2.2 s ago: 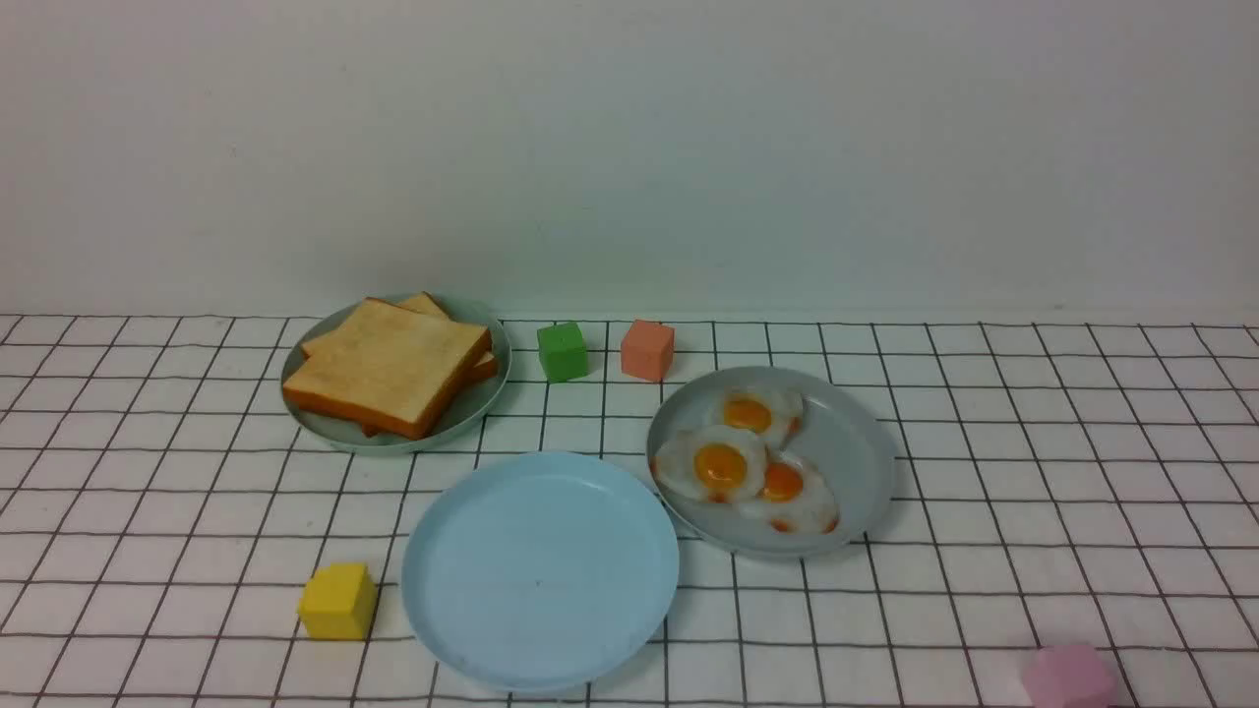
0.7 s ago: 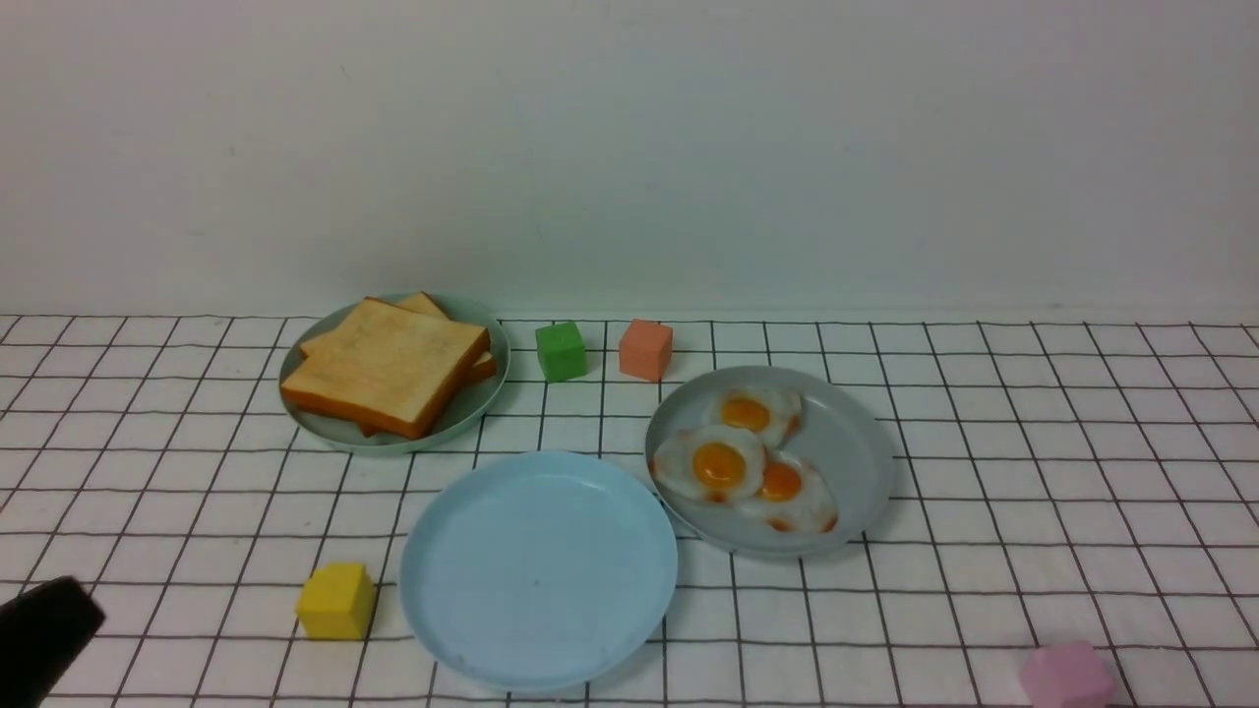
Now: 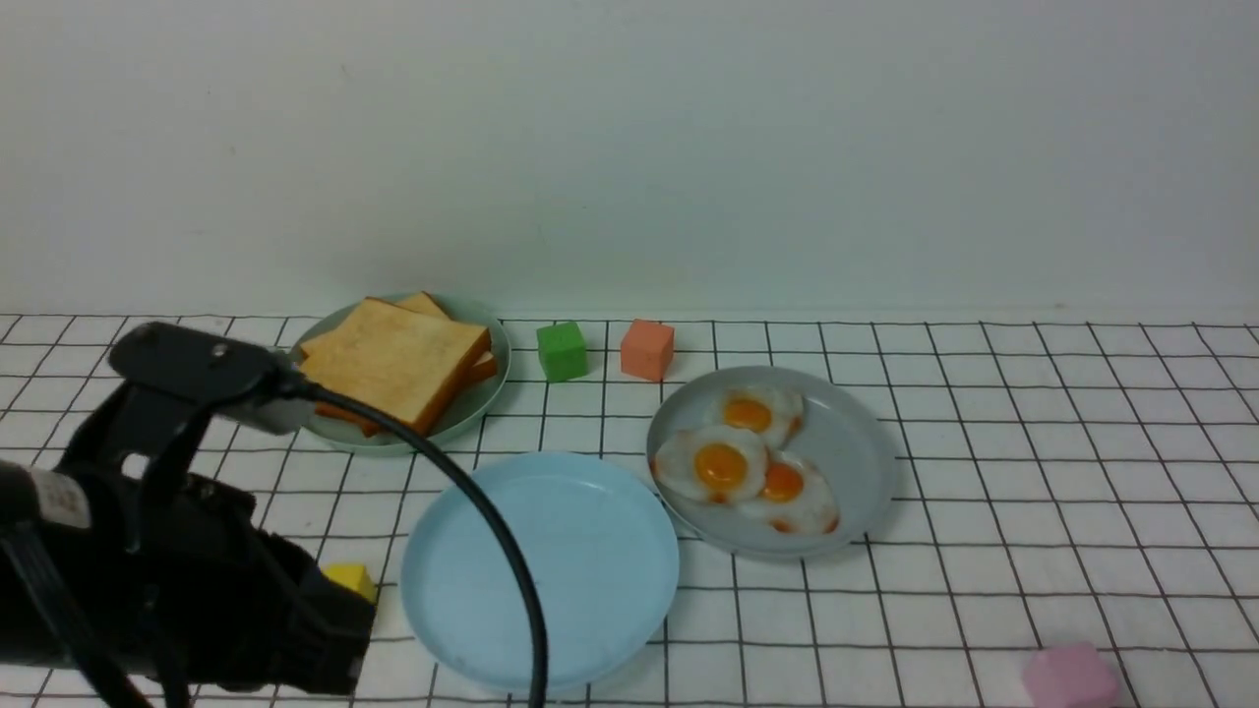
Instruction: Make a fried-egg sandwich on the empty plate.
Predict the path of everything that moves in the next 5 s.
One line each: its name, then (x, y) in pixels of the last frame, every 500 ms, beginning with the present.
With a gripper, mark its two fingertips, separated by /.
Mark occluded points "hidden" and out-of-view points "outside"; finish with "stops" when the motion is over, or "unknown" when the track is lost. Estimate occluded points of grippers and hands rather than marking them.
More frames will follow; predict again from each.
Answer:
slice of toast: (388, 366) (388, 366) (388, 366) (388, 366) (385, 366) (386, 372) (475, 464) (524, 531) (521, 558) (527, 572) (527, 572)
robot's left gripper: (352, 619)/(352, 619) (448, 481)/(448, 481) (456, 351)/(457, 352) (402, 347)/(441, 361) (392, 370)/(445, 397) (406, 363)/(428, 373) (509, 447)/(516, 452) (548, 538)/(553, 545) (515, 545)/(555, 594) (512, 470)/(532, 480) (251, 661)/(251, 661)
robot's right gripper: outside outside (1257, 630)/outside (1257, 635)/outside (1257, 635)/outside (1257, 636)/outside outside (1255, 671)/outside outside (1058, 570)/(1077, 564) (877, 473)/(903, 472)

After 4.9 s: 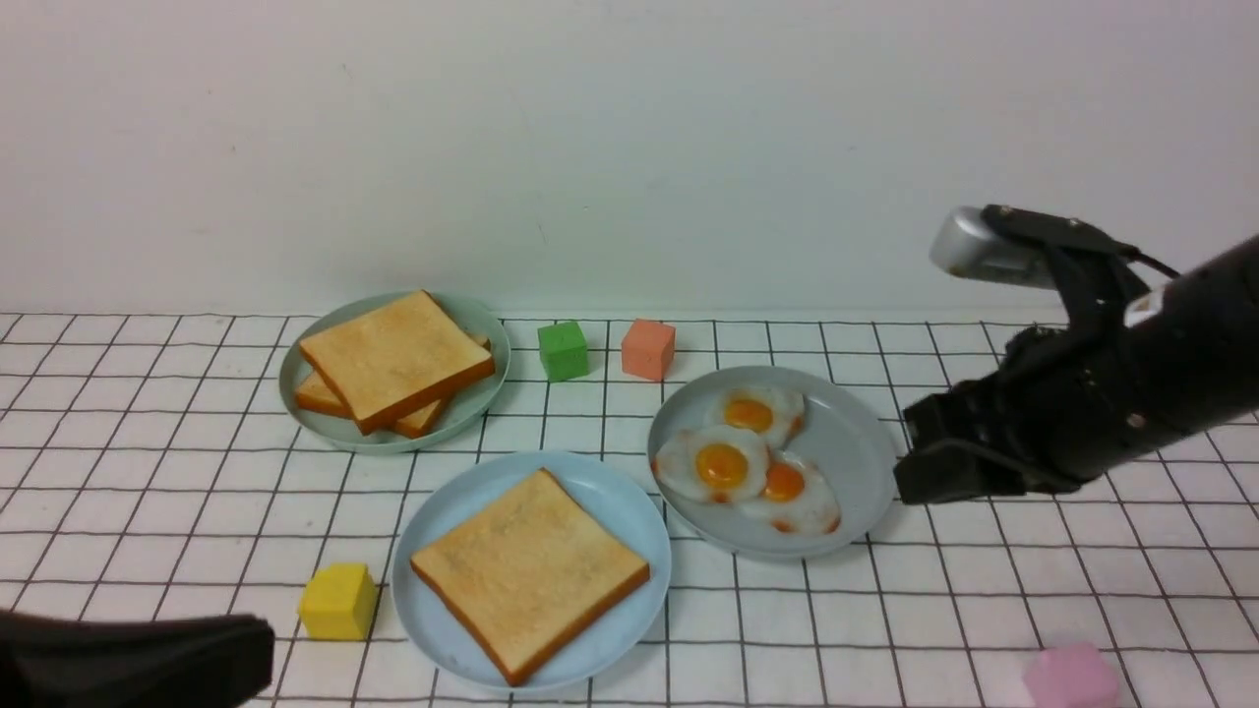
fried egg: (710, 464) (710, 464) (710, 464) (710, 464) (708, 464) (705, 464) (703, 464) (701, 464) (723, 439) (671, 422) (565, 484)
robot's left gripper: (262, 641)/(262, 641) (261, 586)/(261, 586) (290, 583)/(290, 583) (345, 600)/(345, 600) (346, 587)/(346, 587) (346, 587)/(347, 587) (345, 586)/(347, 587) (345, 586)/(348, 587) (344, 585)/(348, 588) (333, 575)/(338, 579) (251, 507)/(257, 509)
robot's right gripper: (902, 487)/(925, 485) (806, 433)/(844, 430) (747, 437)/(783, 438) (732, 432)/(768, 436) (725, 432)/(760, 436) (734, 436)/(769, 438) (731, 441)/(766, 443) (735, 442)/(757, 442) (741, 428)/(752, 428) (768, 324)/(778, 326) (566, 465)/(576, 466)

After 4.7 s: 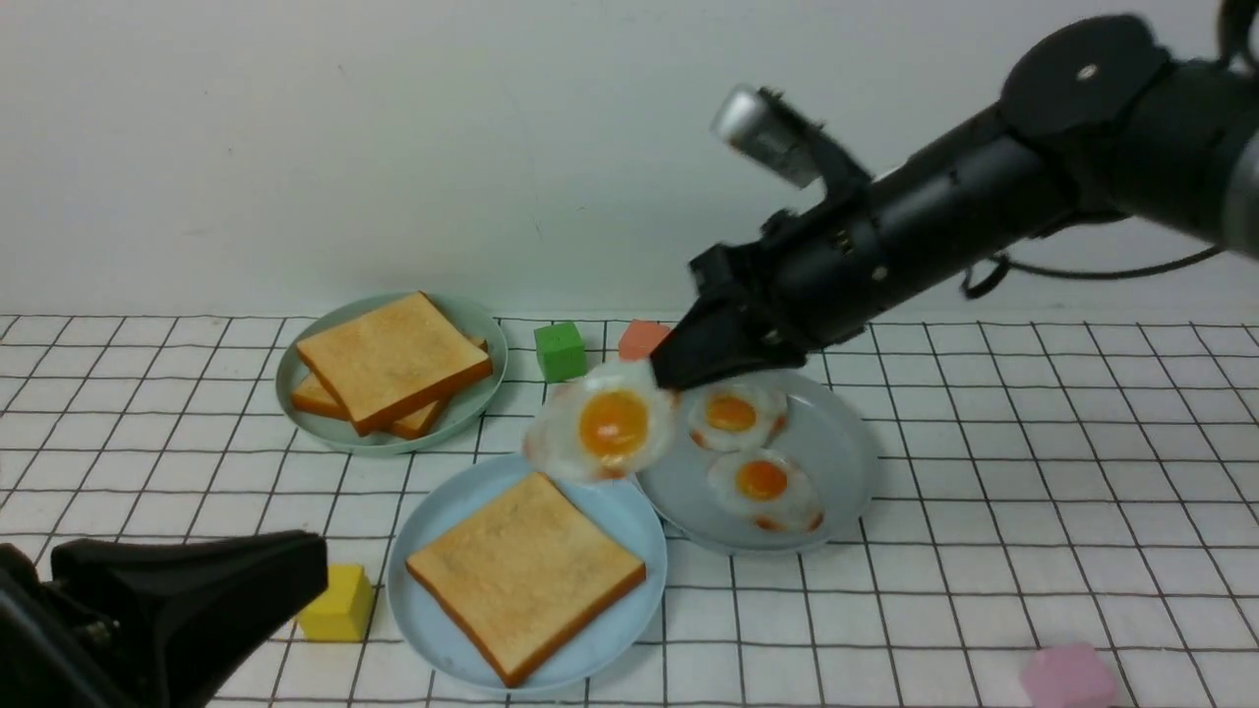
slice of toast: (395, 360) (395, 360) (395, 360) (395, 360) (395, 360) (395, 360) (395, 360) (393, 361) (391, 362) (435, 370) (509, 485)
fried egg: (602, 423) (540, 524) (519, 572) stops
robot's left gripper: (315, 559)/(321, 562) (241, 501)/(247, 503) (237, 506)/(244, 508) (235, 533)/(243, 536) (298, 590)/(305, 592) (348, 470)/(348, 470) (387, 340)/(393, 343) (374, 362)/(412, 394) (386, 385)/(413, 410) (443, 342)/(453, 349) (532, 529)/(542, 538)
robot's right gripper: (666, 367)/(675, 368) (556, 493)/(566, 495) (582, 507)/(628, 511) (735, 467)/(738, 466) (797, 437)/(800, 436) (975, 483)/(978, 481) (1091, 476)/(1095, 473) (1092, 504)/(1096, 500) (1089, 517)/(1094, 513) (1089, 528)/(1095, 523) (1089, 529)/(1095, 524)

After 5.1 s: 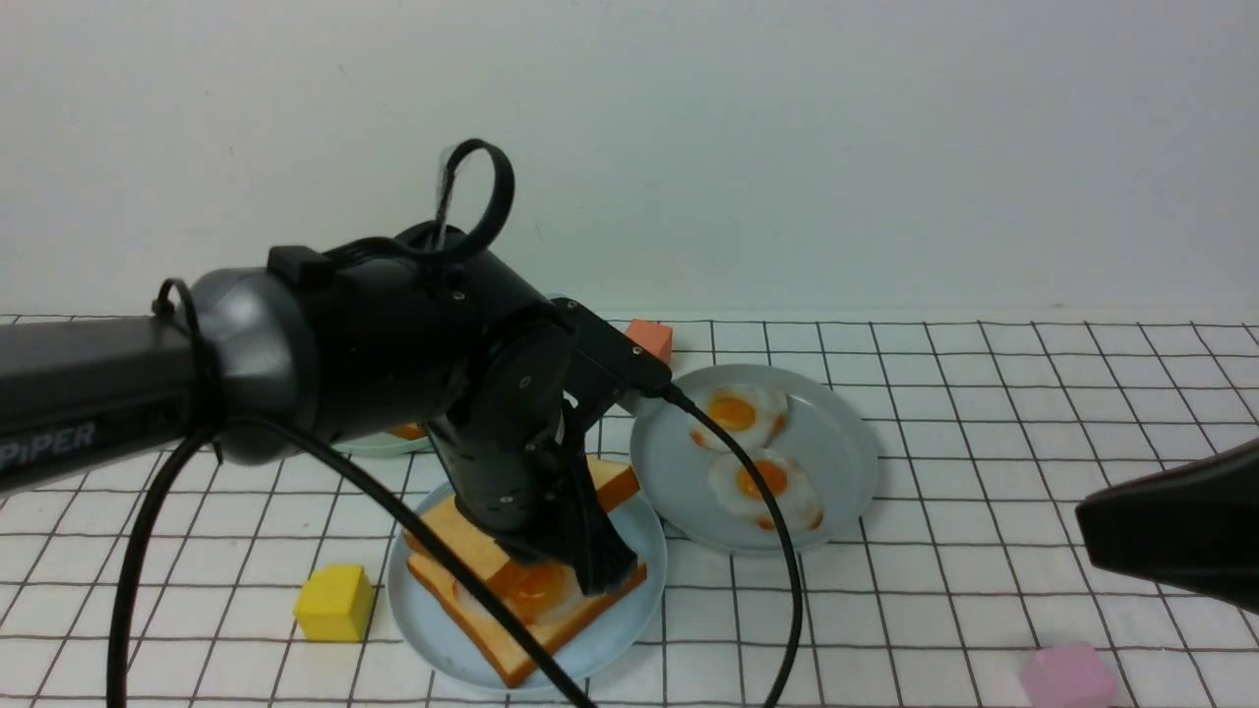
slice of toast: (521, 511) (535, 529) (535, 555) stops
robot's left gripper: (535, 533)/(545, 543) (543, 555)/(553, 564) (530, 546)/(564, 576) (537, 509)/(566, 531) (396, 488)/(396, 488) (282, 624)/(282, 624) (287, 646)/(287, 646) stops
robot's right gripper: (1089, 529)/(1095, 524) (1089, 529)/(1095, 524) (1089, 529)/(1095, 524) (1093, 533)/(1100, 527) outside outside outside outside outside outside outside

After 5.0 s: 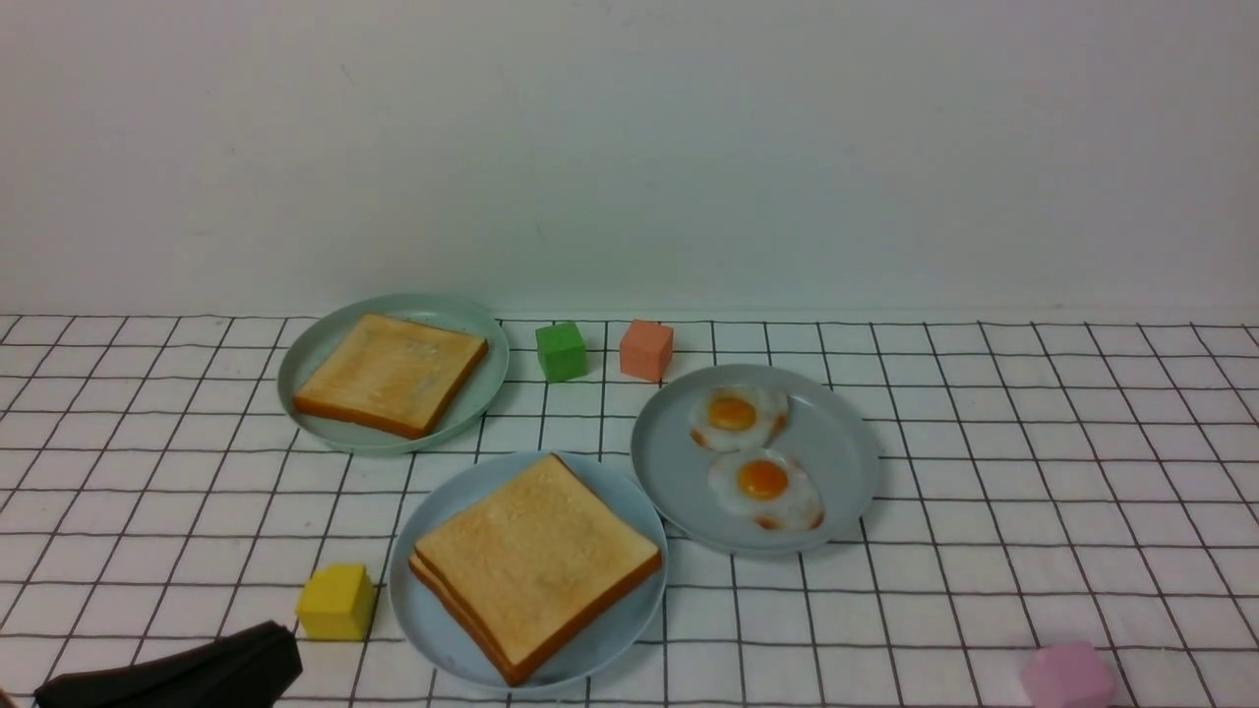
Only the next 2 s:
robot's left gripper: (285, 651)/(289, 654) (240, 626)/(242, 627) outside outside outside

